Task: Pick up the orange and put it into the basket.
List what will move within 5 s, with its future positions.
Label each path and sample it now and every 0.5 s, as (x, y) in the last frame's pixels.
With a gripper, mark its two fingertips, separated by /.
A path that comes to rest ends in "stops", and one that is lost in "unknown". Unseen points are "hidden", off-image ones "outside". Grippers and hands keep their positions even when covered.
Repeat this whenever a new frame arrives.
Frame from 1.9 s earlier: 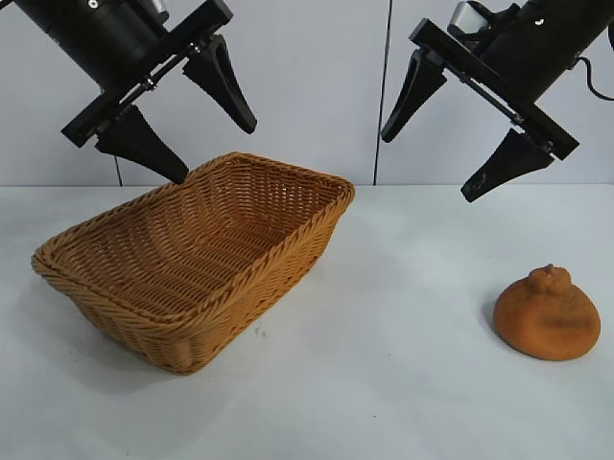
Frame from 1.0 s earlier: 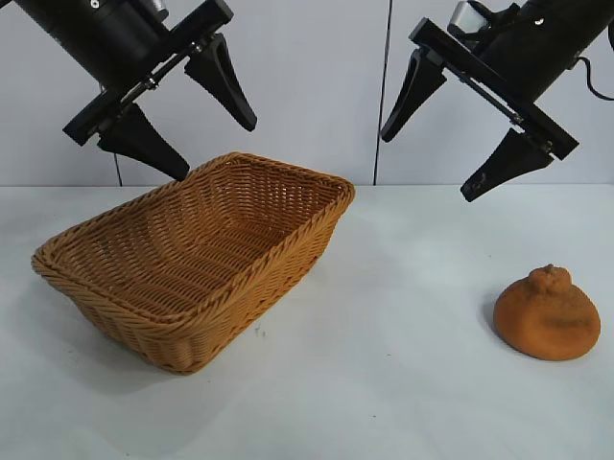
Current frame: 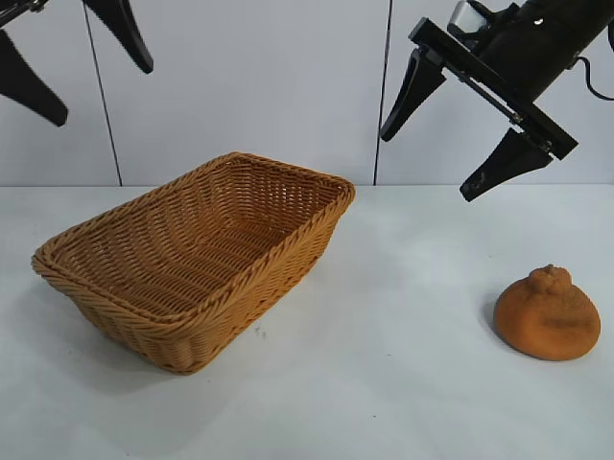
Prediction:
wicker basket: (194, 259) (194, 259) (194, 259) (194, 259) (198, 261) (216, 219) (258, 226) (280, 260) (282, 274) stops
robot's left gripper: (85, 111)/(140, 81) outside/(59, 217) (28, 275)/(87, 233) (61, 344)/(113, 305) (91, 340)/(100, 333) (89, 262)/(98, 257) (129, 227)/(137, 225) (159, 260)/(167, 258) (157, 268)/(180, 262) (142, 212)/(192, 202) (53, 144)/(106, 145)

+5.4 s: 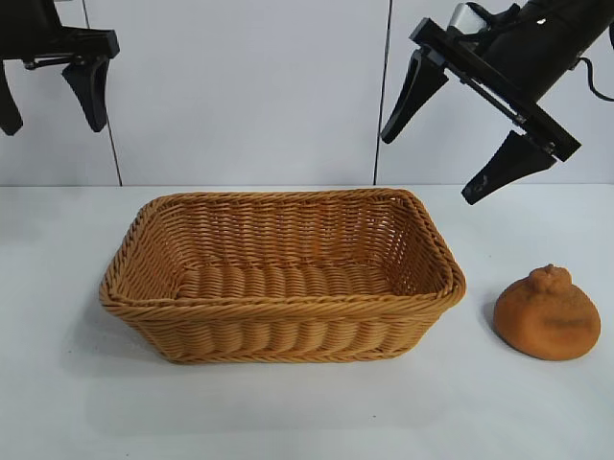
orange with knobbed top: (547, 315) (547, 315) (547, 315) (547, 315) (547, 315) (547, 315) (547, 315) (547, 315) (550, 312) (562, 252) (546, 160)
robot's left gripper: (25, 128)/(80, 128) outside outside stops
robot's right gripper: (399, 159)/(449, 194) (399, 160)/(450, 196) (399, 160)/(450, 196) (399, 160)/(450, 196) (399, 160)/(450, 196) (406, 166)/(457, 198) (500, 195)/(562, 204) (529, 208)/(591, 213) (517, 312)/(577, 316) (556, 271)/(560, 271) (569, 157)/(573, 158)

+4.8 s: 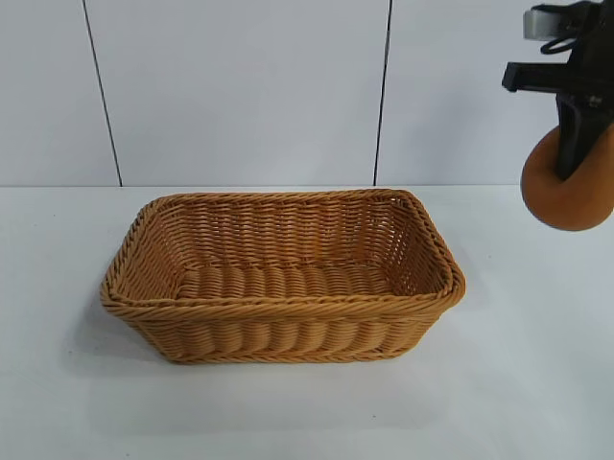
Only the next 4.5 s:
orange with knobbed top: (570, 176) (509, 138) (390, 164) (298, 223) (292, 260) (291, 271) stops
robot's right gripper: (570, 181)/(574, 181) (494, 139)/(497, 141) (311, 131)/(315, 132) (296, 228)/(300, 229) (273, 260)/(318, 263) (290, 153)/(345, 151) (376, 104)/(429, 97) (537, 94)/(593, 94) (559, 120)/outside outside

